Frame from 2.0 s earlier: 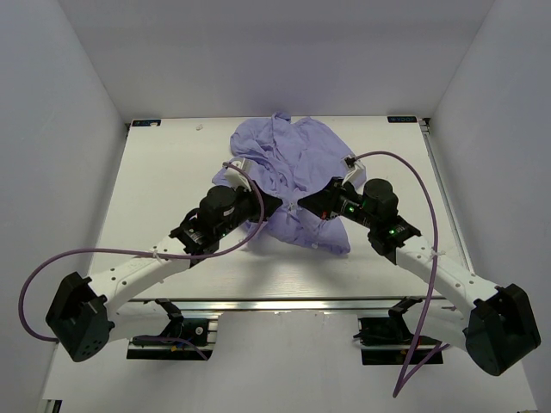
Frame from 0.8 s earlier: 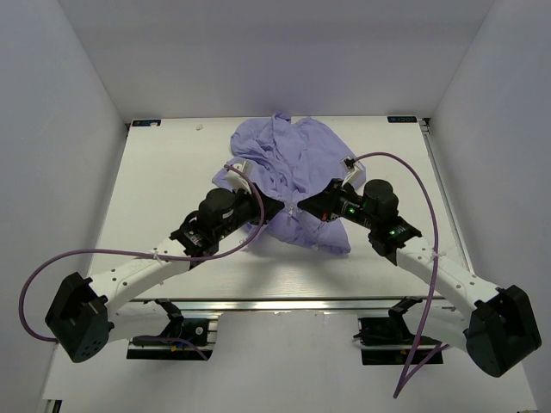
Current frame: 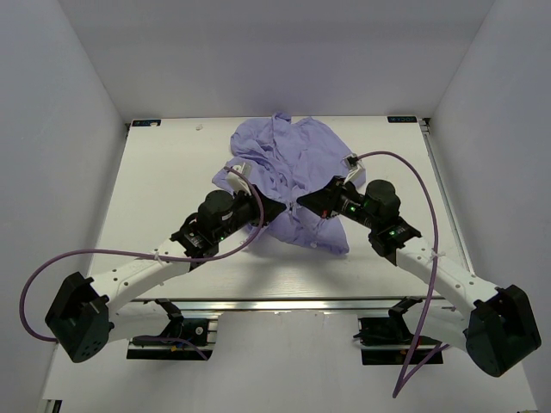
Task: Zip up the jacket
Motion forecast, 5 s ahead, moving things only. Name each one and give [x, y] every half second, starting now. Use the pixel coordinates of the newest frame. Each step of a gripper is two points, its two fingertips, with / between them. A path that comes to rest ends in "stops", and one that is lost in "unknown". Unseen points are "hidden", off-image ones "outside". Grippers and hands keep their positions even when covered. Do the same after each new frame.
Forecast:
robot's left gripper: [285, 205]/[285, 205] [288, 206]/[288, 206] [290, 207]/[290, 207] [292, 211]/[292, 211] [292, 218]/[292, 218] [293, 226]/[293, 226] [291, 231]/[291, 231] [289, 235]/[289, 235] [287, 239]/[287, 239] stops
robot's right gripper: [298, 198]/[298, 198] [299, 201]/[299, 201] [302, 200]/[302, 200] [302, 199]/[302, 199] [302, 207]/[302, 207] [297, 220]/[307, 220] [296, 215]/[312, 212] [302, 252]/[319, 244] [286, 259]/[299, 255] [281, 254]/[291, 251] [283, 254]/[288, 253]

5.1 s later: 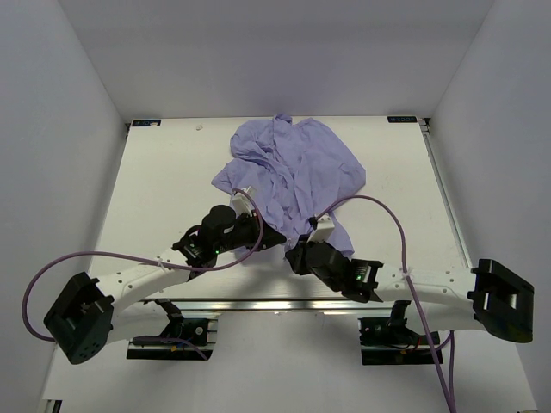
robot's left gripper: [285, 238]/[285, 238] [284, 239]/[284, 239] [280, 246]/[280, 246] [278, 247]/[278, 247] [274, 249]/[274, 249] [268, 247]/[268, 247] [265, 235]/[265, 235] [259, 227]/[271, 231] [247, 208]/[271, 223] [264, 215]/[281, 237] [267, 220]/[274, 228]
robot's right gripper: [286, 253]/[287, 253] [289, 254]/[289, 254] [283, 242]/[283, 242] [281, 239]/[281, 239] [276, 233]/[276, 233] [272, 227]/[272, 227] [281, 231]/[281, 231] [280, 227]/[280, 227] [277, 218]/[277, 218] stops

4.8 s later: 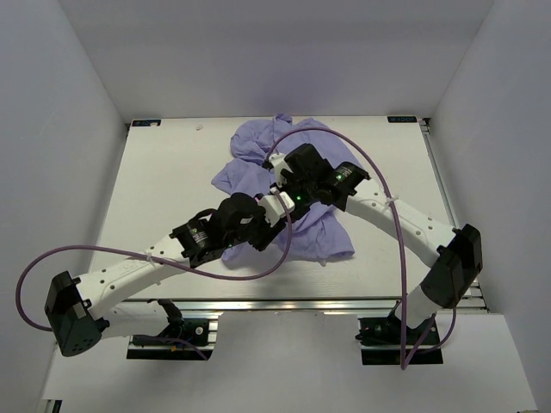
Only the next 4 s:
lavender jacket: [288, 190] [288, 190] [288, 190] [288, 190] [288, 190] [288, 195] [286, 203] [285, 211] [284, 216]
robot's left gripper: [267, 217]/[278, 232] [267, 218]/[273, 226] [273, 222]/[273, 222] [275, 221]/[275, 221] [274, 217]/[274, 217] [277, 234]/[277, 234] [262, 240]/[262, 240] [251, 266]/[271, 279] [233, 192]/[260, 185]
robot's right gripper: [277, 220]/[277, 220] [278, 219]/[278, 219] [278, 219]/[278, 219] [278, 213]/[278, 213] [281, 207]/[281, 207] [293, 148]/[293, 148] [291, 110]/[291, 110] [285, 126]/[307, 115] [341, 122]/[368, 126]

